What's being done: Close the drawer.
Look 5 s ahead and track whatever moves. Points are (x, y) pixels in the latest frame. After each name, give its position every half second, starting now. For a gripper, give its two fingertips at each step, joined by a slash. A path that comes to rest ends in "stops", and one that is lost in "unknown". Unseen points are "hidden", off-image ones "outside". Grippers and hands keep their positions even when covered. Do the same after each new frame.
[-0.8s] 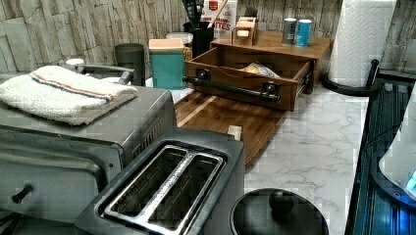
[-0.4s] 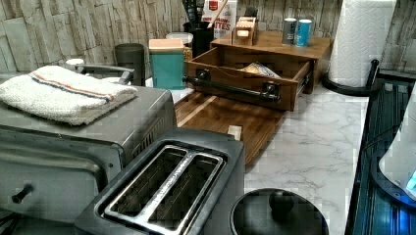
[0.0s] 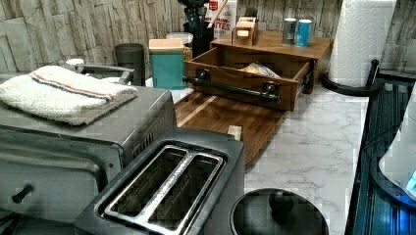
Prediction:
wooden drawer with black handle: (248, 78) (248, 78) (248, 78) (248, 78) (248, 78) (248, 78) (248, 78) (252, 75) (256, 72) (260, 69) (264, 65)
black robot gripper: (197, 39)/(200, 38) (199, 57)/(202, 56) (200, 78)/(204, 76) (196, 90)/(200, 89) (203, 98)/(208, 97) (215, 107)/(219, 105) (230, 108)/(235, 107) (232, 102)/(237, 101) (235, 96)/(239, 95) (239, 91)/(243, 90) (243, 85)/(247, 84)

